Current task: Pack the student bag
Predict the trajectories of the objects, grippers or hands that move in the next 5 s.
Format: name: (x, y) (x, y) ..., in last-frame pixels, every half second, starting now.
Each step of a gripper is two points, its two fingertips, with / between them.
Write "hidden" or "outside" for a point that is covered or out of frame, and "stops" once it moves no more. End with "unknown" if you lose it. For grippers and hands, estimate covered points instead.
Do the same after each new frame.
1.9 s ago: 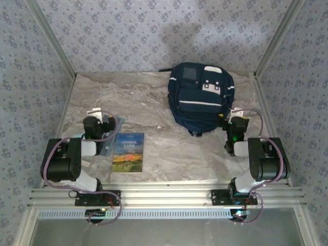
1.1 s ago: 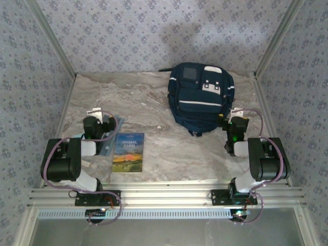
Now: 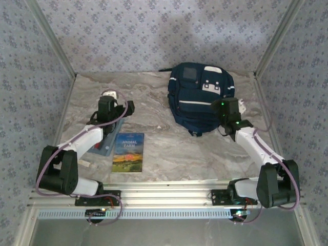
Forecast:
navy blue backpack: (200, 97) (200, 97) (198, 97) (167, 116) (164, 112) (165, 108) (165, 107) stops
translucent blue pencil case: (106, 135) (106, 135) (106, 135) (105, 137) (103, 142) stops
left gripper: (107, 101)/(127, 106) (112, 103)/(133, 110) (114, 103)/(135, 110) (124, 96)/(143, 103) (122, 100)/(142, 106) (124, 109)/(141, 117) (128, 117)/(142, 126) (132, 120)/(143, 127) (138, 121)/(141, 124) (139, 119)/(142, 122) (140, 118)/(143, 121)
right gripper: (214, 108)/(232, 107) (198, 117)/(203, 130) (197, 121)/(200, 129) (193, 130)/(195, 134) (198, 120)/(199, 123) (203, 109)/(210, 114) (204, 103)/(215, 110) (184, 115)/(194, 123) (167, 126)/(175, 132) (157, 129)/(163, 135) (155, 129)/(159, 134)

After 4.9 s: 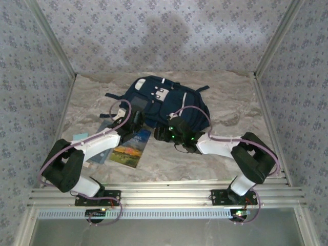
navy blue backpack: (166, 105) (166, 104) (166, 103) (166, 102) (166, 101) (166, 100) (166, 99) (165, 99) (165, 101) (163, 100) (161, 99)
left gripper: (139, 118)/(142, 121) (141, 116)/(144, 119) (142, 114)/(145, 117) (142, 112)/(145, 115) (142, 111)/(145, 113) (141, 109)/(144, 112) (140, 107)/(143, 110) (135, 100)/(139, 106) (132, 97)/(136, 107) (137, 108)/(141, 117) (143, 120)/(147, 126)
right gripper: (155, 129)/(159, 134) (155, 127)/(159, 131) (156, 126)/(159, 128) (158, 125)/(160, 126) (168, 125)/(171, 127) (179, 126)/(181, 128) (189, 125)/(191, 128) (186, 128)/(188, 131) (172, 136)/(175, 139) (166, 135)/(169, 138) (160, 134)/(163, 137)

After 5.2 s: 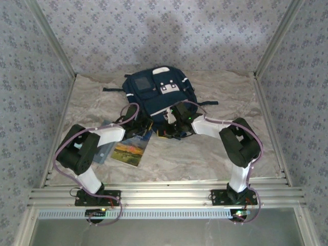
navy blue backpack: (160, 98) (160, 101) (159, 103) (176, 104) (189, 103) (188, 100) (186, 97) (184, 95) (181, 95) (178, 95) (184, 95)
left gripper: (145, 125)/(149, 130) (140, 123)/(143, 126) (139, 122)/(141, 125) (147, 111)/(144, 119) (153, 102)/(147, 115) (152, 106)/(148, 115) (150, 109)/(149, 115) (148, 112)/(150, 115) (146, 111)/(147, 114) (145, 110)/(147, 112) (154, 113)/(155, 115)
right gripper: (158, 134)/(160, 136) (170, 136)/(172, 138) (184, 129)/(187, 131) (178, 132)/(181, 134) (174, 134)/(176, 137) (173, 132)/(176, 135) (173, 130)/(176, 132) (176, 128)/(179, 130) (194, 123)/(197, 125) (199, 116)/(205, 118) (202, 120)/(212, 126)

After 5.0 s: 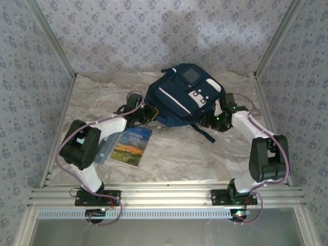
Animal Farm book: (131, 145) (131, 145) (131, 145) (131, 145) (131, 145) (131, 145) (130, 145) (137, 144) (139, 144) stops
left gripper: (154, 113)/(155, 115) (159, 121)/(160, 126) (186, 126)/(179, 134) (190, 123)/(175, 132) (148, 127)/(132, 136) (128, 136)/(112, 145) (126, 140)/(111, 150) (130, 139)/(116, 149) (131, 140)/(119, 150) (130, 143)/(123, 149) (132, 141)/(130, 144)
right gripper: (202, 120)/(212, 126) (214, 112)/(220, 119) (208, 99)/(217, 107) (213, 90)/(223, 98) (182, 114)/(193, 121) (154, 135)/(163, 141) (142, 136)/(149, 141) (146, 132)/(152, 136) (147, 134)/(152, 139) stops

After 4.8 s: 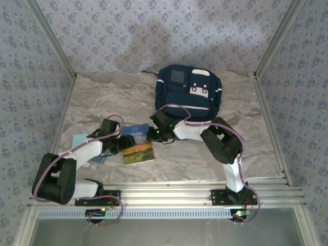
Animal Farm book: (137, 144) (142, 138) (143, 136) (136, 123) (136, 104) (138, 89) (140, 89) (142, 94) (144, 93) (173, 91) (201, 92)
left gripper: (129, 143)/(127, 147) (136, 137)/(134, 140) (137, 135)/(136, 138) (132, 125)/(131, 128) (132, 108)/(132, 110) (135, 93)/(137, 95) (137, 93)/(138, 95) (139, 98)/(141, 100) (140, 96)/(142, 98) (148, 88)/(151, 94) (156, 82)/(159, 90)
right gripper: (148, 137)/(150, 139) (151, 133)/(153, 135) (151, 132)/(153, 136) (150, 120)/(160, 124) (152, 110)/(162, 119) (155, 104)/(162, 116) (158, 100)/(160, 113) (156, 99)/(159, 112) (159, 101)/(157, 103) (186, 102)/(185, 105) (210, 104)/(211, 108)

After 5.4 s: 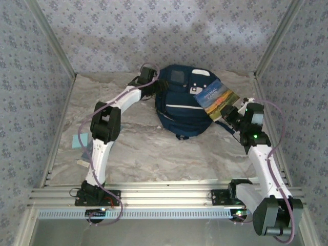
navy blue backpack: (188, 100) (188, 100) (175, 103) (166, 105) (167, 105) (167, 105) (166, 102) (165, 100) (167, 100) (169, 101) (172, 101)
Animal Farm book: (217, 100) (216, 101) (214, 101) (212, 102) (216, 104) (223, 107) (226, 107) (228, 108) (214, 106) (200, 104) (186, 102)
left gripper: (166, 81)/(162, 93) (161, 83)/(160, 88) (145, 93)/(146, 96) (149, 98)/(145, 105) (168, 107)/(162, 114) (182, 119)/(178, 121) (179, 111)/(176, 113) (176, 103)/(173, 105) (179, 95)/(176, 97) (181, 87)/(179, 90) (184, 78)/(182, 82)
right gripper: (224, 110)/(223, 113) (223, 110)/(223, 114) (221, 110)/(221, 114) (220, 110)/(219, 113) (223, 112)/(223, 115) (229, 114)/(228, 118) (231, 115)/(231, 118) (233, 115)/(233, 119) (221, 114)/(221, 117) (209, 112)/(209, 115) (197, 110)/(197, 114)

